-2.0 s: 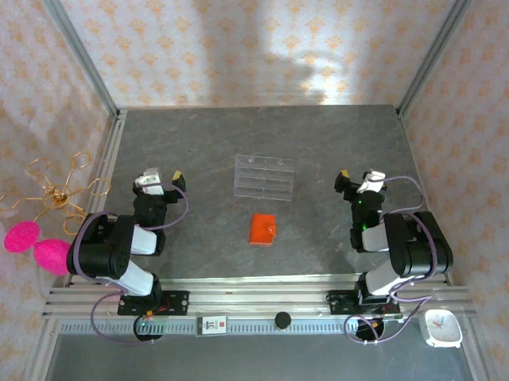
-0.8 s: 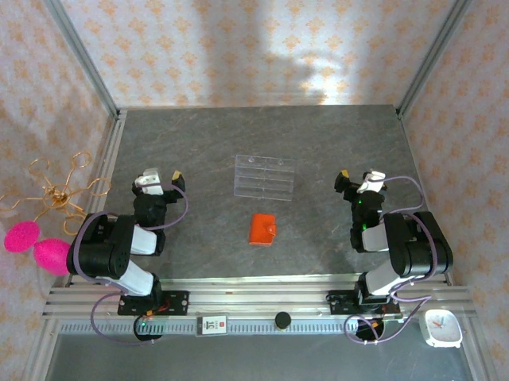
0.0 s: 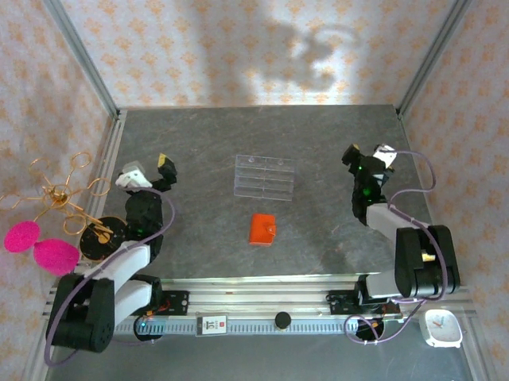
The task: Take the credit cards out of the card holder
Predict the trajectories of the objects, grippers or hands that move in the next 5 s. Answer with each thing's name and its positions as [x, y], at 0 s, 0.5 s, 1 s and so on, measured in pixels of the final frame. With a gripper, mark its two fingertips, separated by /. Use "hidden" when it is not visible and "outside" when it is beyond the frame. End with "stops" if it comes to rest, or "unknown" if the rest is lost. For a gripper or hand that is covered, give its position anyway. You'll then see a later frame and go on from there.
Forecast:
robot's left gripper: [133, 165]/[161, 155] [135, 179]/[144, 162] [162, 175]/[175, 165] [203, 191]/[221, 186] [232, 214]/[244, 213] [243, 222]/[251, 221] [238, 222]/[246, 222] [224, 213]/[234, 213] [211, 209]/[224, 208] [212, 215]/[226, 213] [216, 217]/[229, 216]
robot's right gripper: [357, 148]/[381, 162] [362, 167]/[380, 188] [344, 169]/[363, 185] [326, 179]/[341, 189] [282, 218]/[294, 220] [271, 218]/[279, 220] [271, 219]/[277, 220] [276, 210]/[280, 211] [272, 206]/[284, 208] [269, 211]/[279, 213] [269, 216]/[276, 217]

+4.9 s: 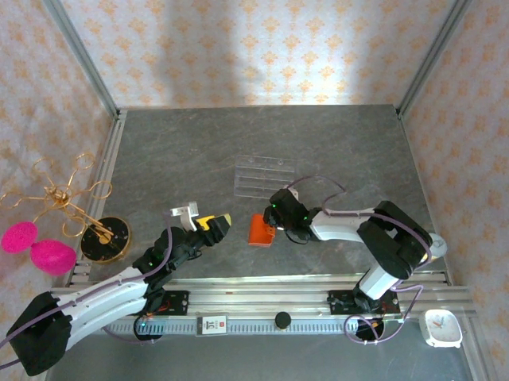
orange card holder: [262, 230] [258, 233] [256, 220] [254, 207] [247, 206] [252, 204] [258, 200] [256, 200] [254, 203] [252, 206] [255, 211]
robot's left gripper: [215, 217]/[228, 216] [222, 219]/[235, 219] [231, 220]/[242, 223] [236, 217]/[244, 223] [238, 207]/[243, 215] [247, 209]/[247, 209] [256, 203]/[256, 203] [255, 204]/[255, 204] [251, 205]/[251, 205] [250, 207]/[250, 207] [251, 227]/[251, 227]
robot's right gripper: [267, 215]/[276, 217] [267, 216]/[267, 216] [259, 210]/[260, 210] [257, 187]/[257, 187] [248, 185]/[248, 185] [252, 180]/[259, 178] [266, 188]/[282, 186] [262, 193]/[278, 190] [263, 194]/[266, 193] [272, 192]/[272, 192] [277, 221]/[285, 220]

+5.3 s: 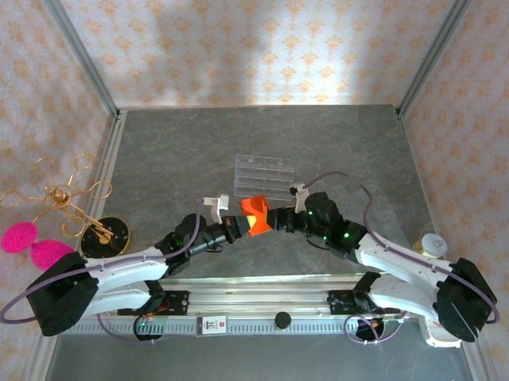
orange card holder: [257, 215] [255, 215] [256, 216] [259, 218] [264, 227] [243, 227] [247, 229] [251, 229] stops
robot's left gripper: [253, 218]/[253, 218] [252, 218]/[252, 218] [253, 218]/[253, 218] [253, 221]/[255, 221] [239, 222]/[248, 219] [228, 213]/[239, 211] [235, 221]/[241, 220] [242, 228]/[243, 228] [245, 229]/[245, 229] [257, 220]/[257, 220] [271, 231]/[271, 231]
robot's right gripper: [267, 213]/[279, 211] [268, 211]/[275, 210] [270, 208]/[277, 207] [275, 210]/[275, 210] [282, 224]/[282, 224] [251, 219]/[251, 219] [277, 225]/[277, 225] [276, 227]/[288, 226] stops

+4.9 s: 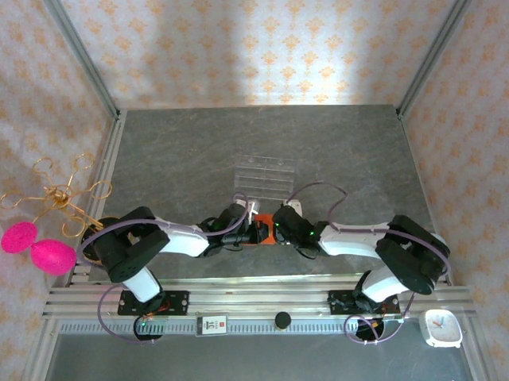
robot's left gripper: [270, 230]/[270, 230] [272, 233]/[272, 233] [263, 227]/[267, 227] [230, 225]/[238, 222] [240, 226]/[247, 224] [248, 228]/[250, 227] [247, 224]/[250, 223] [253, 225]/[253, 225] [251, 224]/[251, 224] [245, 216]/[254, 215] [250, 221]/[261, 221]
robot's right gripper: [278, 228]/[285, 228] [273, 224]/[273, 224] [273, 227]/[273, 227] [273, 227]/[273, 227] [273, 227]/[273, 227] [273, 226]/[273, 226] [273, 227]/[274, 227] [273, 227]/[273, 227] [274, 226]/[276, 225] [274, 227]/[274, 227] [266, 226]/[276, 225]

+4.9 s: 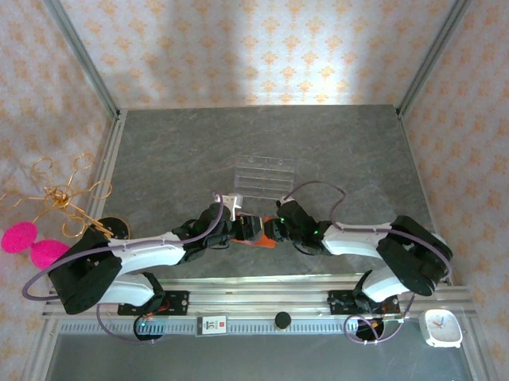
robot's left gripper: [250, 221]/[261, 221] [251, 224]/[262, 224] [252, 225]/[260, 225] [249, 223]/[257, 223] [252, 223]/[260, 222] [252, 227]/[259, 225] [259, 231]/[264, 230] [265, 233]/[269, 232] [253, 223]/[260, 221] [242, 229]/[252, 228] [245, 227]/[252, 226]

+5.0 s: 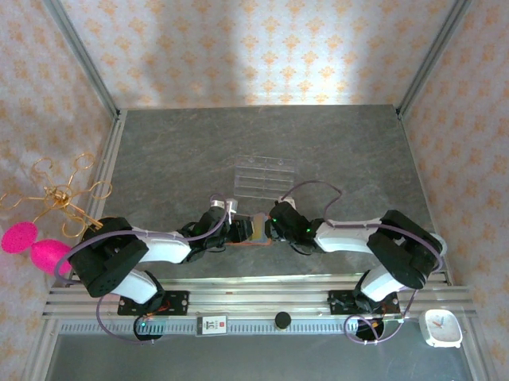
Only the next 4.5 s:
robot's left gripper: [245, 227]/[252, 226] [246, 228]/[253, 227] [246, 229]/[253, 228] [246, 229]/[253, 229] [229, 227]/[237, 225] [215, 222]/[225, 219] [231, 225]/[237, 223] [238, 226]/[240, 225] [242, 228]/[243, 228] [242, 228]/[243, 228]
robot's right gripper: [269, 226]/[278, 225] [263, 216]/[275, 215] [258, 223]/[265, 222] [256, 225]/[262, 225] [240, 223]/[248, 222] [235, 221]/[244, 219] [262, 231]/[266, 230] [266, 228]/[270, 227] [255, 223]/[259, 222] [258, 223]/[262, 224]

